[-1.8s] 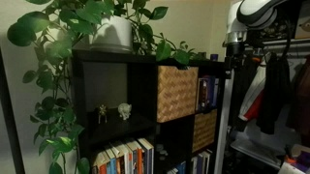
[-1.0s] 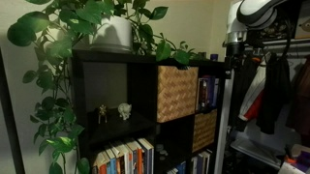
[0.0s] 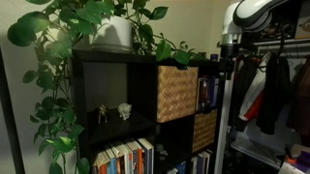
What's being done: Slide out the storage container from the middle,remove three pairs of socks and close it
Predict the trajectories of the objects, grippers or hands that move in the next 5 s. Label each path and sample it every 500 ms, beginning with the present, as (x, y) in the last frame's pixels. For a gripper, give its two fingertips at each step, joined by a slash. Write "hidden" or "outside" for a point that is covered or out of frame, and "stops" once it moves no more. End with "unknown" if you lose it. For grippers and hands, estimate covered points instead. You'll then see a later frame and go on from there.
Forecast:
gripper: (228, 80)/(222, 80) (215, 78)/(211, 81) (206, 74)/(204, 78) (200, 71)/(199, 76) (190, 67)/(188, 73) (183, 67)/(182, 74) (181, 69)/(181, 77) (178, 71)/(180, 80) (179, 69)/(184, 77) (183, 67)/(188, 76) (184, 68)/(188, 77)

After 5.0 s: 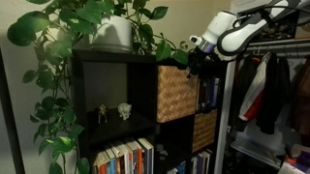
gripper: (184, 68)/(188, 77) (184, 73)/(187, 81) (184, 74)/(188, 82) (189, 73)/(195, 80) (195, 70)/(202, 76) (197, 67)/(204, 73) (190, 66)/(195, 73) (185, 73)/(190, 80) (186, 76)/(192, 83) (188, 76)/(194, 81) (191, 77)/(198, 81)

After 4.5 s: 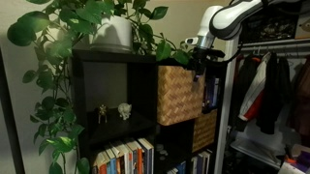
striped socks with orange tip: hidden hidden hidden (193, 71) (193, 71) (193, 71) (193, 70) (193, 70) (194, 66) (195, 56) (194, 49)
gripper: (188, 76)/(195, 81) (191, 77)/(198, 81) (192, 76)/(199, 80) (190, 68)/(194, 72) (195, 61)/(193, 64) (199, 66)/(194, 69) (198, 69)/(193, 72) (194, 71)/(191, 72) (194, 67)/(193, 67) (198, 54)/(197, 55) (198, 46)/(196, 47)

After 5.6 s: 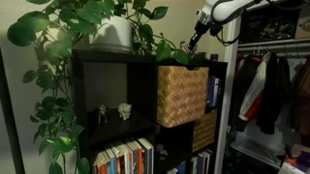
gripper: (192, 48)/(190, 49) (190, 52)/(188, 55) (192, 47)/(187, 52) (198, 44)/(193, 49) (200, 51)/(195, 54) (202, 62)/(196, 64) (199, 69)/(193, 71) (199, 76)/(192, 78) (197, 79)/(193, 81) (195, 79)/(194, 79) (196, 73)/(195, 73)

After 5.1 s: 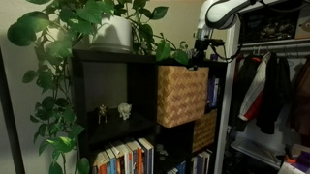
grey and black socks: (195, 72) (198, 63) (201, 55) (204, 49) (204, 51) (198, 54) (195, 54) (195, 54) (195, 55) (195, 55) hidden
gripper: (196, 71)/(195, 71) (196, 61)/(196, 61) (199, 50)/(198, 51) (205, 44)/(204, 45) (205, 48)/(204, 48) (195, 50)/(194, 50) (194, 50)/(191, 52) (198, 47)/(191, 50) (198, 51)/(192, 53) (200, 61)/(193, 64) (196, 71)/(190, 74)

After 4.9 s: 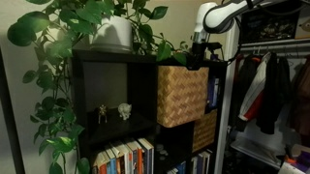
gripper: (197, 70)/(190, 73) (195, 78)/(189, 81) (194, 82)/(190, 84) (192, 79)/(191, 79) (193, 68)/(192, 68) (193, 64)/(192, 64) (193, 70)/(190, 72) (193, 73)/(189, 76) (193, 78)/(189, 81) (193, 81)/(188, 84) (192, 83)/(189, 84)

